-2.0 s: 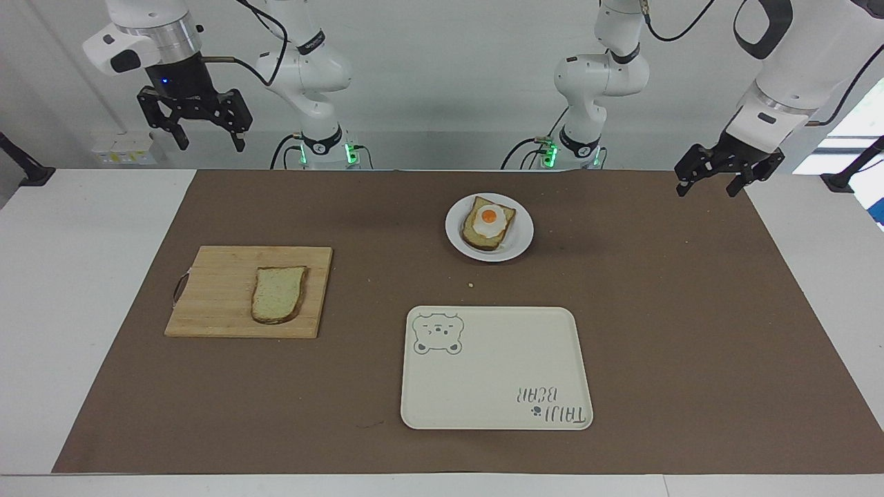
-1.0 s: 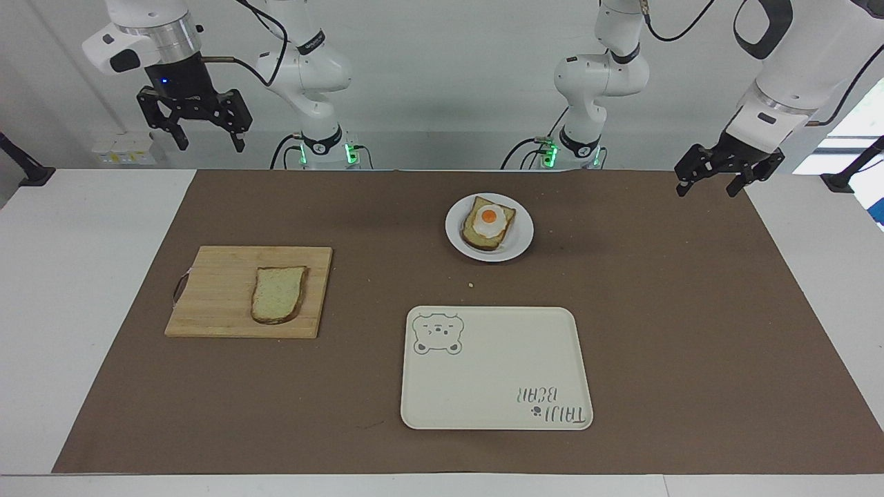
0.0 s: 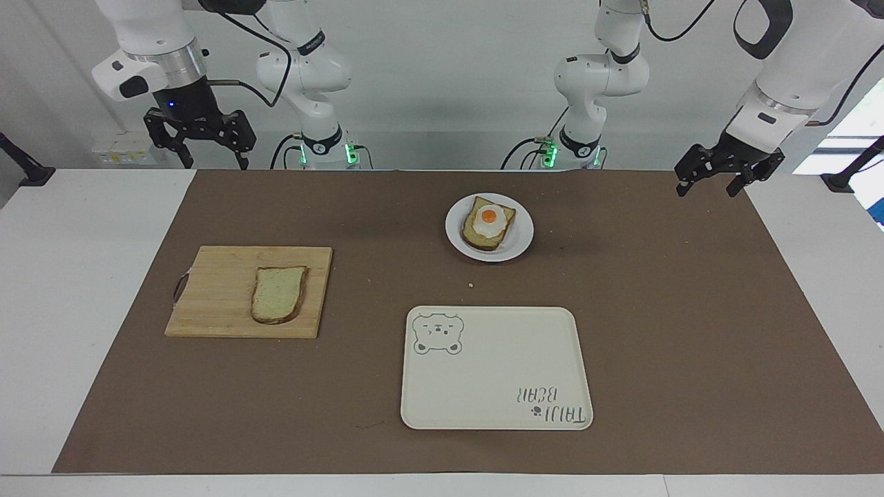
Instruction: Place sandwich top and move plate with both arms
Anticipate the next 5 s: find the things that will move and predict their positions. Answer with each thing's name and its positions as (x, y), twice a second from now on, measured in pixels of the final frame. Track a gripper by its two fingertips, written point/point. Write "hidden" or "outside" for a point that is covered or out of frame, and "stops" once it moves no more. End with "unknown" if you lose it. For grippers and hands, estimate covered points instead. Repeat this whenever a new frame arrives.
robot's right gripper: (192, 163)/(244, 165) (200, 190)/(250, 191) (211, 217)/(260, 215) (224, 241)/(270, 239) (231, 261)/(275, 259) (226, 281)/(267, 277) (235, 294)/(274, 289) (236, 294)/(274, 288) (247, 294)/(272, 290) (257, 293)/(260, 293) (257, 291)/(259, 291)

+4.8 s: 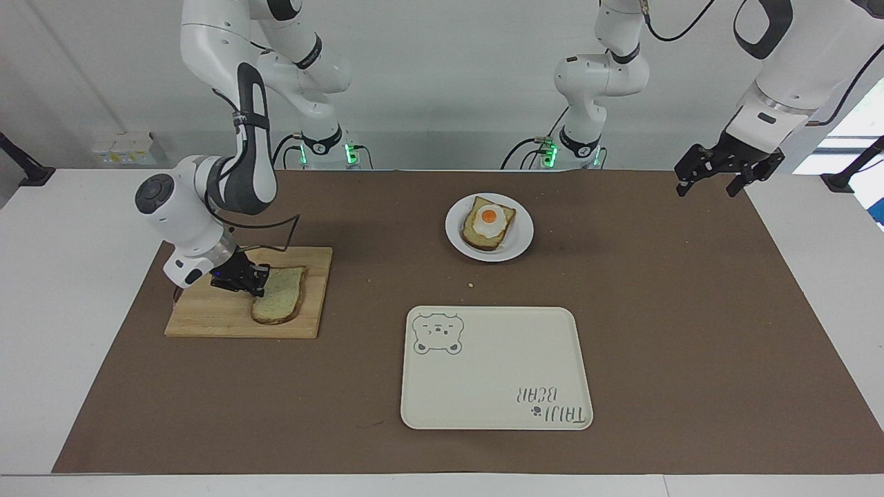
plain bread slice: (278, 294) (277, 281) (300, 251) (372, 242) (435, 233) (474, 225) (488, 226) stops
robot's left gripper: (683, 192)/(730, 192) (683, 192)/(730, 192) (683, 192)/(730, 192) (683, 192)/(730, 192) (683, 192)/(730, 192) (683, 192)/(730, 192) (683, 192)/(730, 192) (683, 192)/(729, 192) (681, 191)/(727, 191) (665, 197)/(708, 201) (621, 217)/(655, 228)
robot's right gripper: (258, 293)/(260, 292) (254, 277)/(256, 277) (280, 248)/(282, 248) (359, 238)/(361, 238) (420, 230)/(422, 230) (456, 223)/(458, 223) (472, 223)/(474, 222) (467, 226)/(471, 226) (443, 243)/(474, 239) (380, 252)/(420, 250) (332, 222)/(375, 222)

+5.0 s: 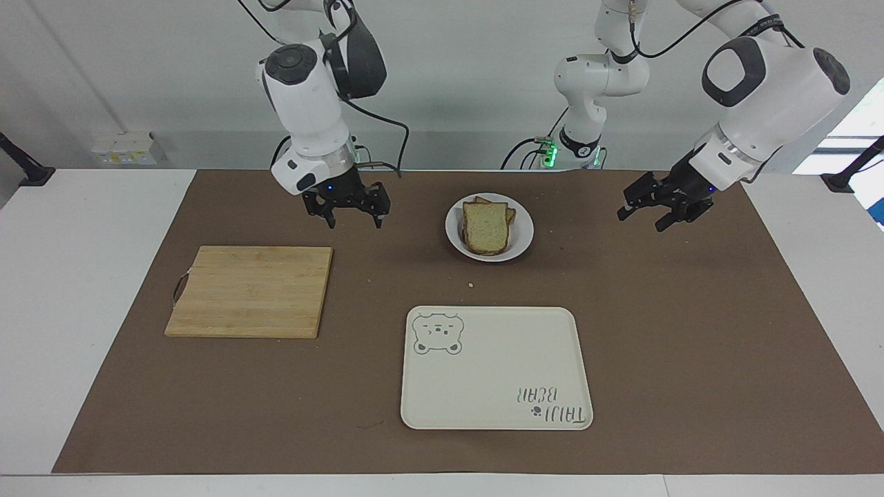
plain bread slice: (486, 228) (486, 228) (486, 228) (486, 228) (486, 228) (486, 228) (486, 229) (498, 231) (508, 259) (512, 298) (502, 338)
white round plate: (489, 228) (489, 228) (489, 228) (489, 228) (489, 228) (489, 228) (490, 229) (500, 231) (511, 257) (516, 295) (506, 335)
bread slice with fried egg: (489, 224) (489, 224) (489, 224) (489, 224) (489, 224) (489, 224) (489, 225) (499, 227) (509, 252) (513, 289) (503, 329)
robot's left gripper: (622, 217)/(657, 227) (589, 221)/(616, 236) (567, 225)/(588, 242) (552, 216)/(573, 232) (526, 214)/(545, 229) (516, 221)/(530, 233) (518, 231)/(519, 232) (531, 233)/(532, 235) (542, 255)/(543, 256) (553, 292)/(554, 293) (542, 333)/(543, 334)
robot's right gripper: (334, 224)/(377, 224) (272, 195)/(315, 198) (230, 179)/(276, 184) (199, 149)/(247, 153) (185, 139)/(237, 144) stops

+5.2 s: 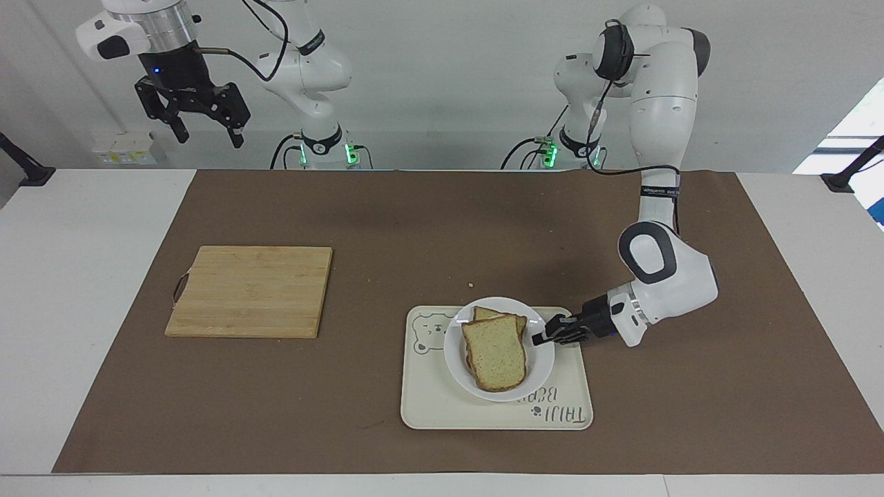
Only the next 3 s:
robot's left gripper: (535, 342)/(537, 342) (531, 348)/(533, 349) (541, 346)/(561, 354) (591, 318)/(624, 323) (652, 272)/(694, 273) (686, 207)/(732, 208) (696, 179)/(743, 180)

